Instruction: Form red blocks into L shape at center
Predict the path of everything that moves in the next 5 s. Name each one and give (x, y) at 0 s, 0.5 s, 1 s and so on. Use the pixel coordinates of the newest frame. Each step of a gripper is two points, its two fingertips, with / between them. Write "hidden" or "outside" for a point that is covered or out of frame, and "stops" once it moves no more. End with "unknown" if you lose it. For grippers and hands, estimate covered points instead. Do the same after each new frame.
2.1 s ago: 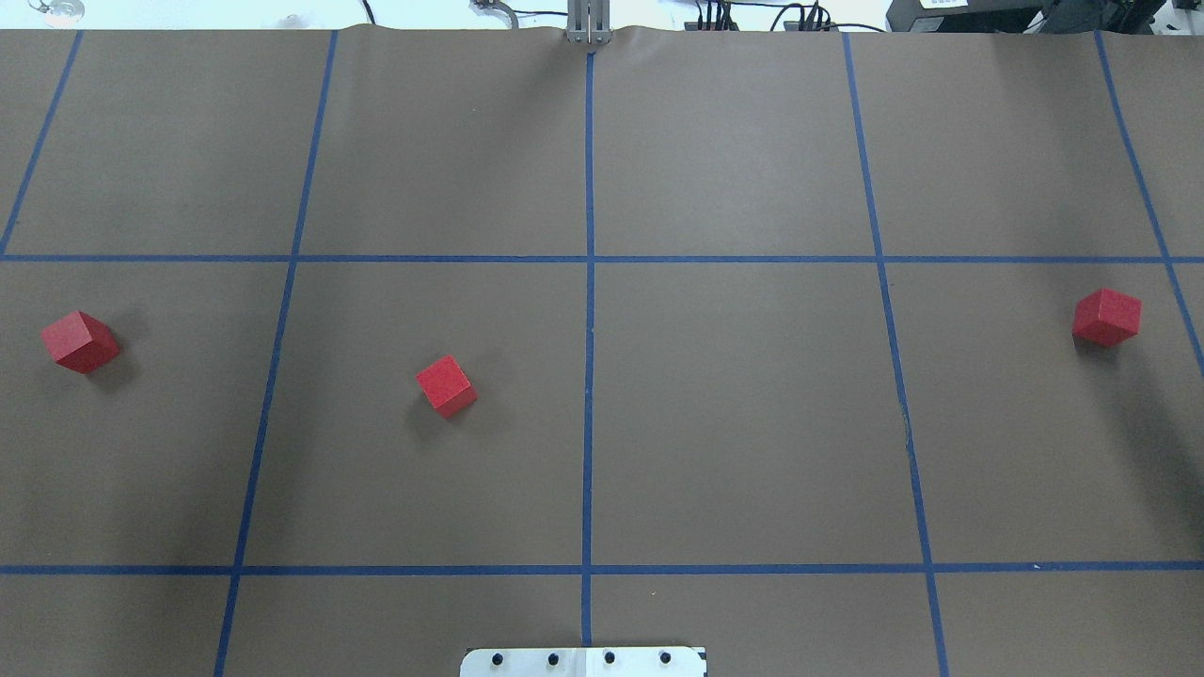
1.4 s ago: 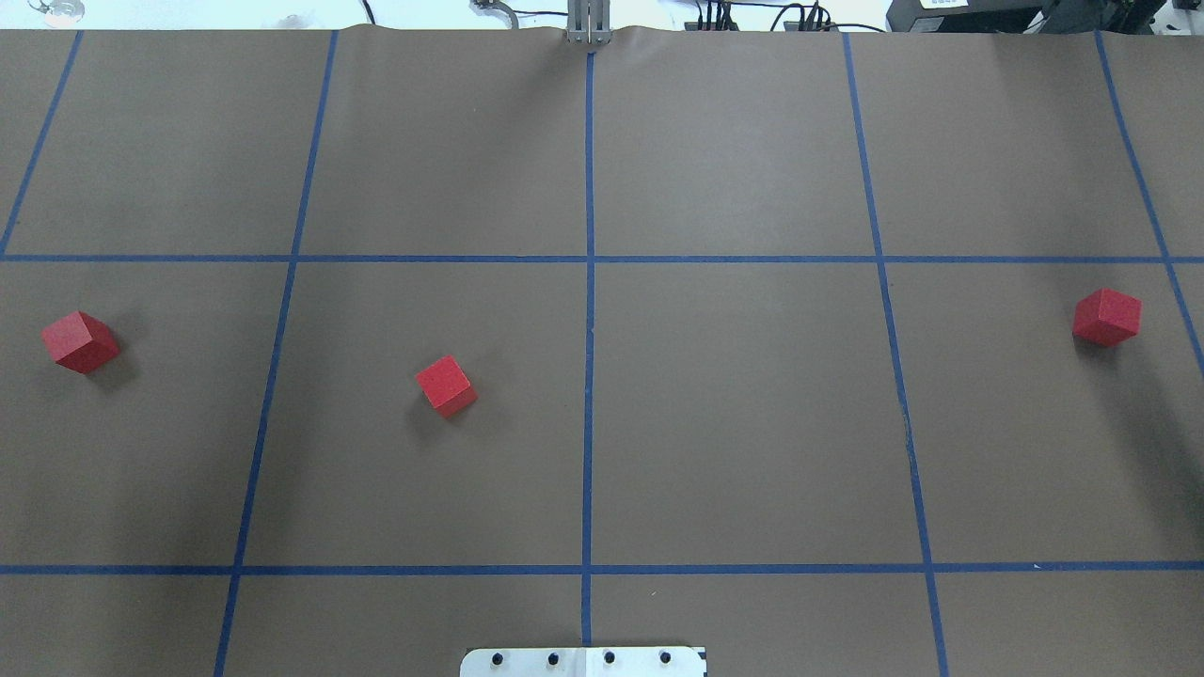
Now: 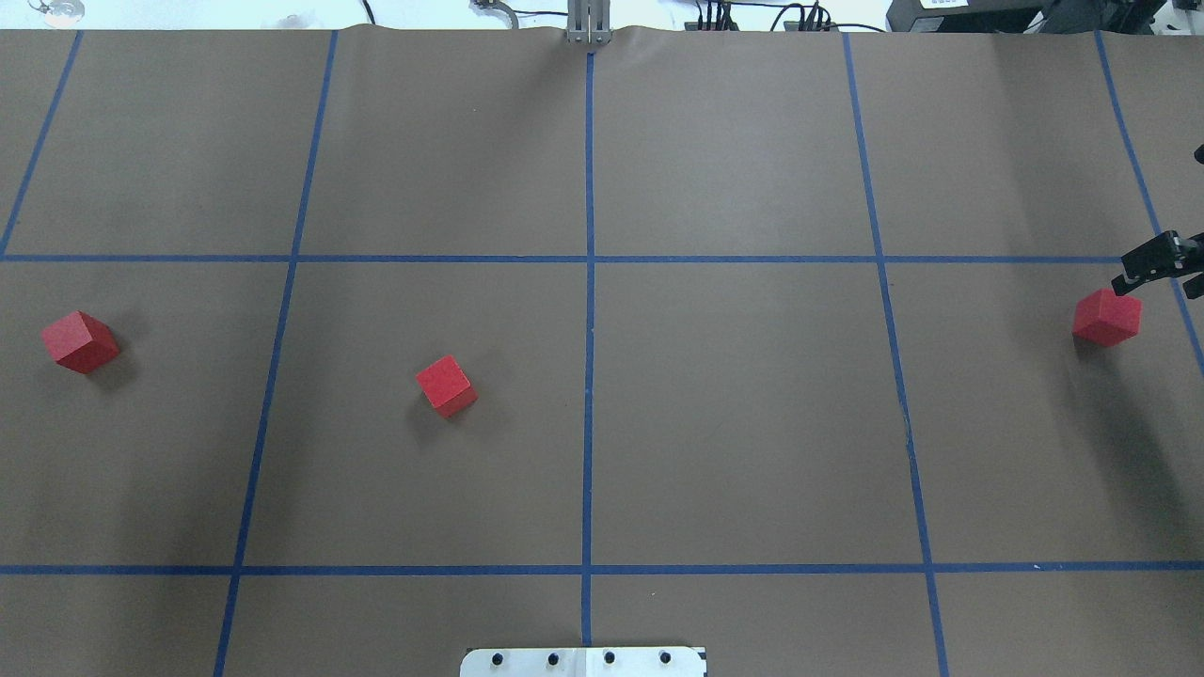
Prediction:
red cube: (1106, 318) (1106, 318) (1106, 318) (1106, 318) (1099, 313) (1048, 286) (906, 283) (701, 324) (612, 328) (588, 330) (595, 333)
robot's right gripper: (1123, 289)/(1190, 291) (1095, 306)/(1160, 308) (1093, 312)/(1157, 313) (1084, 315)/(1147, 317) (1087, 320)/(1135, 321) (1045, 283)/(1080, 286) (883, 258)/(922, 271) (686, 312)/(727, 322) (587, 320)/(627, 330) (567, 326)/(607, 331) (573, 331)/(613, 334)

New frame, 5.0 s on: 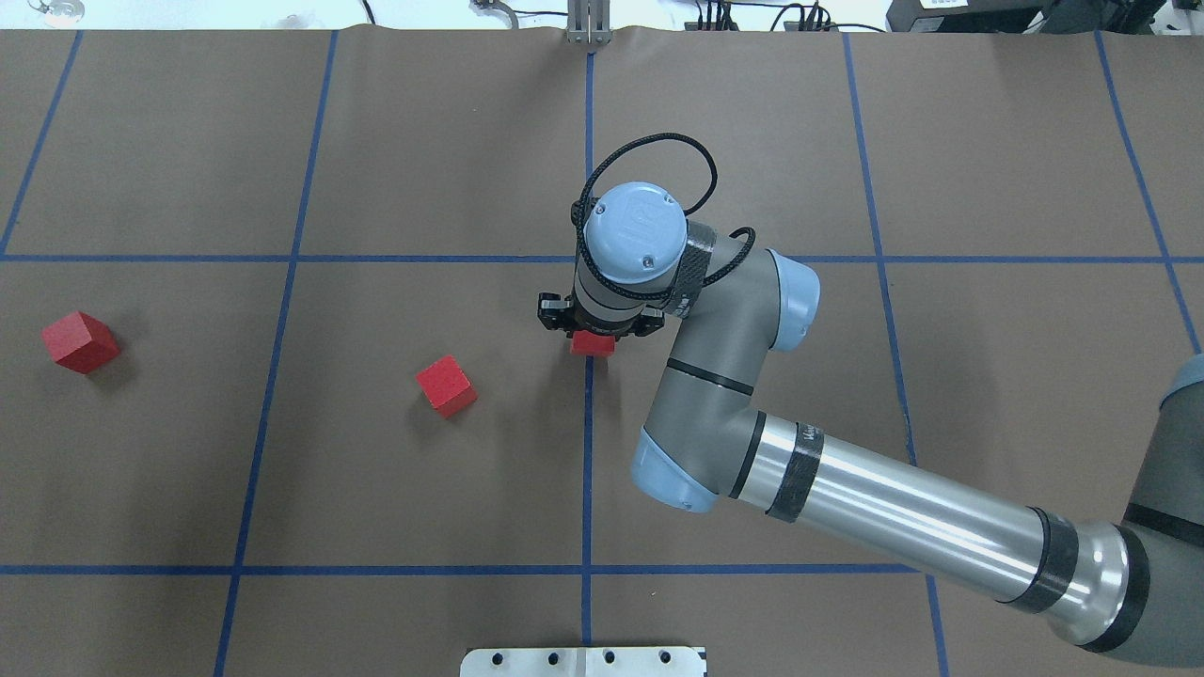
robot's left gripper: outside outside outside outside outside (125, 285)/(193, 250) (330, 390)/(401, 350) (374, 434)/(444, 396) (414, 425)/(482, 390) (419, 423)/(485, 388) (423, 414)/(485, 382)
robot's right gripper: (573, 331)/(612, 334) (578, 337)/(617, 339) (577, 341)/(620, 342) (563, 322)/(631, 325) (674, 281)/(745, 288) (886, 252)/(958, 257) (980, 242)/(1053, 247) (991, 247)/(1064, 253) stops

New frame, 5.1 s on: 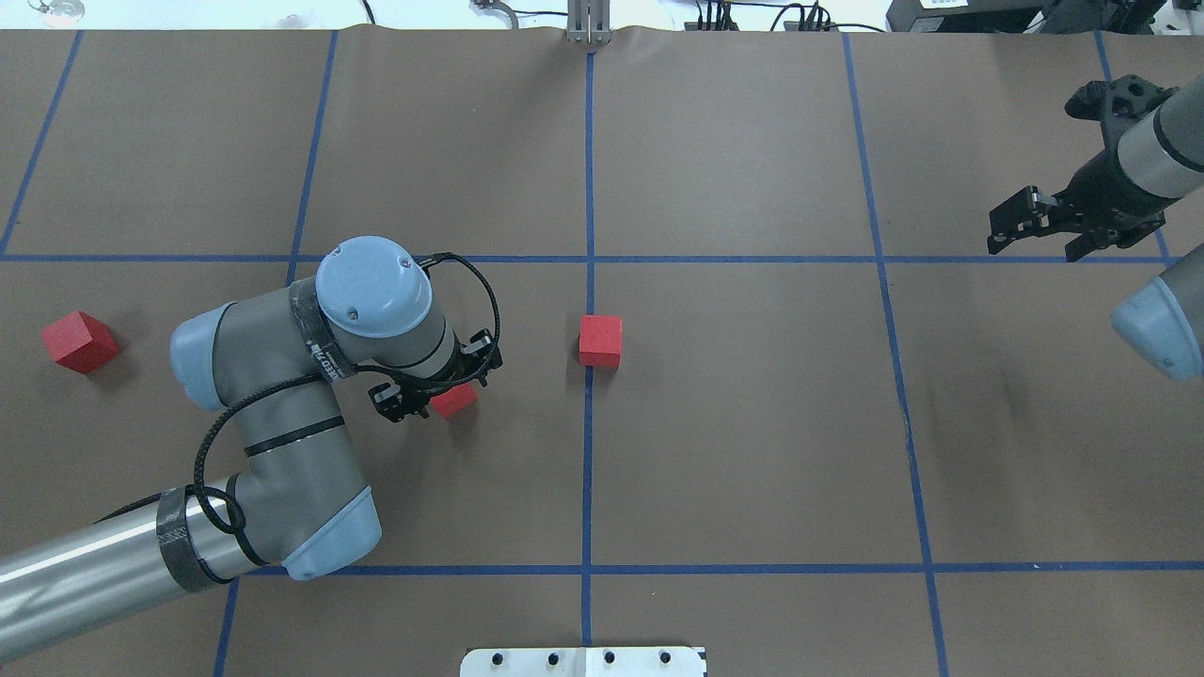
red cube: (448, 387) (449, 357) (481, 322) (534, 292) (583, 275) (598, 290) (600, 295) (601, 300) stops
robot's left gripper: (423, 411)/(484, 379) (425, 371)/(463, 353) (463, 312)/(505, 308) (526, 273)/(566, 279) (566, 263)/(606, 269) (581, 280)/(619, 286) (582, 290)/(621, 295) (583, 292)/(622, 297) (586, 298)/(625, 302) stops

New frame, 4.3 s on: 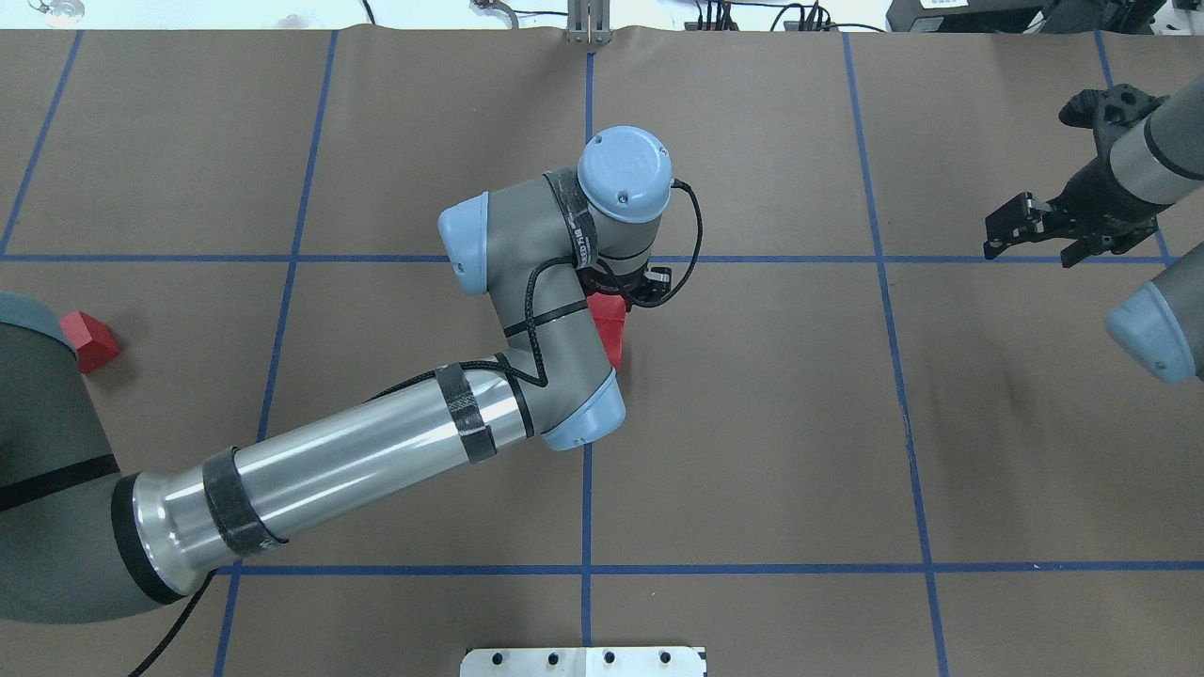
robot's left gripper: (587, 300)/(626, 305) (586, 301)/(625, 306) (585, 302)/(624, 307) (581, 304)/(627, 310) (571, 271)/(642, 277) (366, 262)/(443, 266) (108, 261)/(190, 251) (5, 290)/(78, 259) (3, 309)/(66, 265) (17, 322)/(80, 278) (35, 345)/(99, 303)

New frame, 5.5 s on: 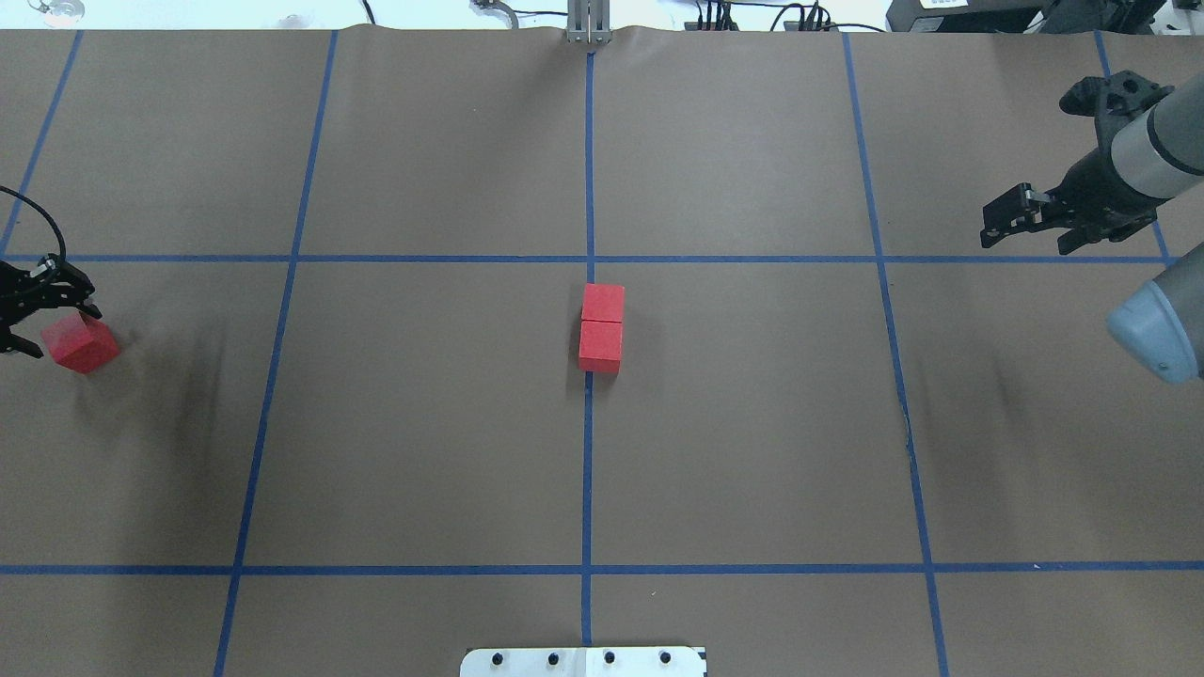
red cube: (81, 342) (91, 335) (191, 278) (377, 282) (518, 304) (539, 303) (548, 293) (553, 292) (553, 292) (556, 300) (558, 303)
robot's left gripper: (46, 351)/(97, 319) (81, 324)/(118, 300) (180, 264)/(211, 232) (409, 298)/(426, 262) (509, 323)/(520, 286) (525, 319)/(534, 283) (539, 309)/(544, 274) (541, 309)/(545, 273) (544, 311)/(547, 275) (546, 318)/(550, 283) (547, 321)/(551, 285)

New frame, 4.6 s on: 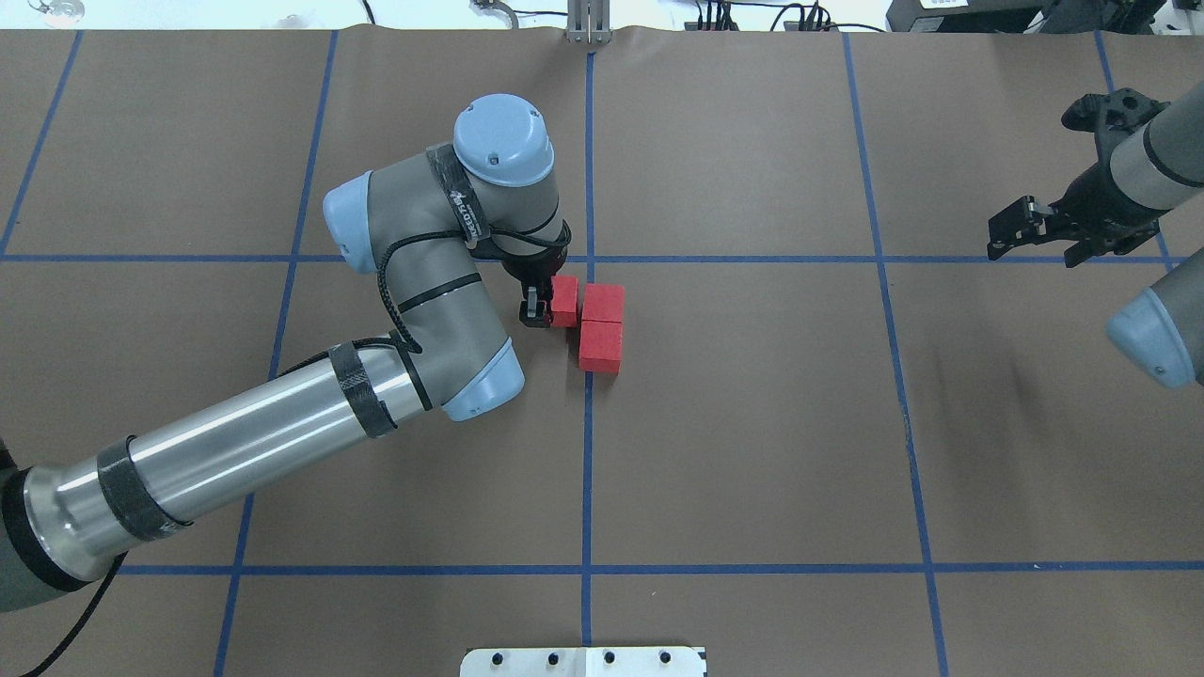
robot's left gripper: (546, 318)/(550, 283) (547, 321)/(551, 286) (548, 323)/(552, 288) (549, 323)/(553, 288) (550, 324)/(555, 288) (551, 325)/(555, 290) (551, 336)/(558, 275) (555, 332)/(563, 270) (464, 330)/(486, 266) (246, 323)/(296, 264) (36, 278)/(109, 233)
robot's right gripper: (992, 254)/(1065, 260) (992, 254)/(1065, 260) (993, 254)/(1065, 260) (993, 255)/(1065, 260) (993, 254)/(1065, 260) (993, 255)/(1065, 261) (993, 255)/(1065, 261) (993, 255)/(1066, 261) (995, 255)/(1067, 261) (1005, 253)/(1078, 258) (1062, 235)/(1136, 239)

